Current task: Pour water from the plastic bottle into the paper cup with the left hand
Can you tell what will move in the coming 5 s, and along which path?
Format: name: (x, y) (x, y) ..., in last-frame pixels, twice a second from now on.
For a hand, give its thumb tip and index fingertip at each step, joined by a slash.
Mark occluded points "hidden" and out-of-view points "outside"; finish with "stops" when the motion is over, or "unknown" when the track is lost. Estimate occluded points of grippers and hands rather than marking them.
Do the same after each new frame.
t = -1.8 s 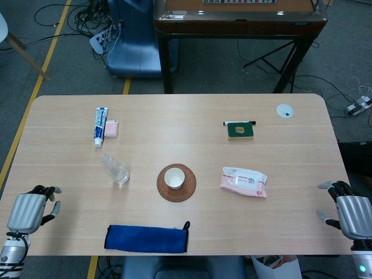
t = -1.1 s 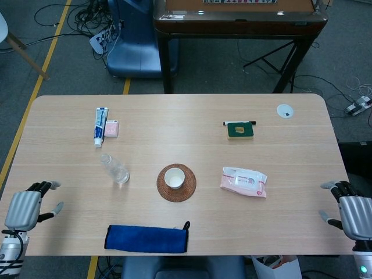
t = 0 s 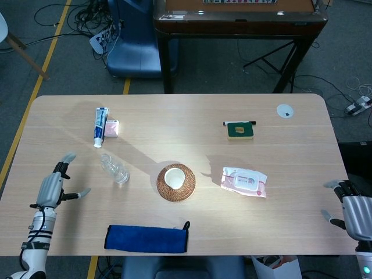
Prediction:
clear plastic bottle: (116, 170) (116, 170) (116, 170) (116, 170) (116, 170) (119, 170) (119, 170) (119, 169) (117, 167) (120, 167) (130, 168)
left robot hand: (90, 189)/(76, 154) (103, 185)/(90, 152) (115, 183)/(103, 149) (120, 181)/(108, 149) (123, 181)/(112, 151) (127, 179)/(119, 152) (128, 178)/(122, 158) (129, 175)/(122, 160) (128, 173)/(121, 158) (132, 173)/(125, 158) (137, 174)/(135, 159)

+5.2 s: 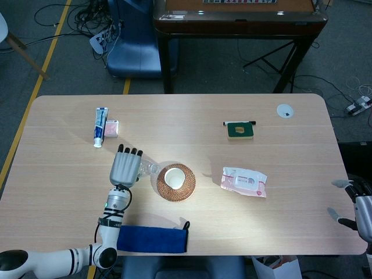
clear plastic bottle: (135, 169) (134, 167) (136, 168) (136, 167) (138, 166) (137, 164) (135, 163) stops
left robot hand: (138, 174)/(139, 159) (138, 174)/(141, 161) (141, 177)/(146, 163) (142, 176)/(147, 163) (144, 176)/(151, 162) (143, 174)/(150, 161) stops

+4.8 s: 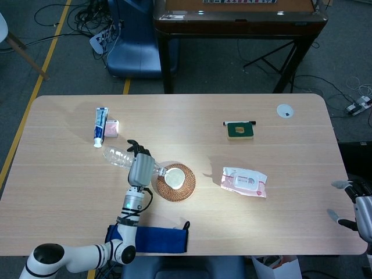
clear plastic bottle: (133, 161) (134, 167) (137, 173) (136, 170) (129, 166) (121, 163) (112, 163) (106, 165) (105, 169) (105, 171) (105, 172)
left robot hand: (142, 173)/(148, 159) (142, 176)/(147, 163) (143, 179)/(148, 167) (140, 176)/(142, 163) (136, 172)/(132, 158) (135, 170)/(126, 155) (125, 169)/(116, 154) (119, 170)/(110, 156) (118, 172)/(109, 158) (118, 175)/(109, 161) (117, 176)/(108, 161)

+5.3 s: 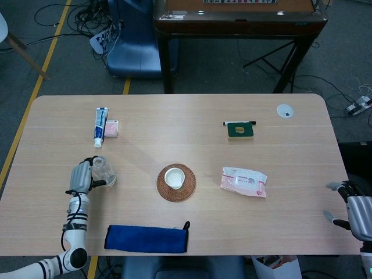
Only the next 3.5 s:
left robot hand: (116, 176)/(107, 160) (114, 176)/(105, 156) (112, 176)/(101, 151) (108, 177)/(96, 150) (104, 179)/(89, 149) (93, 183)/(77, 153) (71, 188)/(59, 159) (58, 205)/(52, 181)

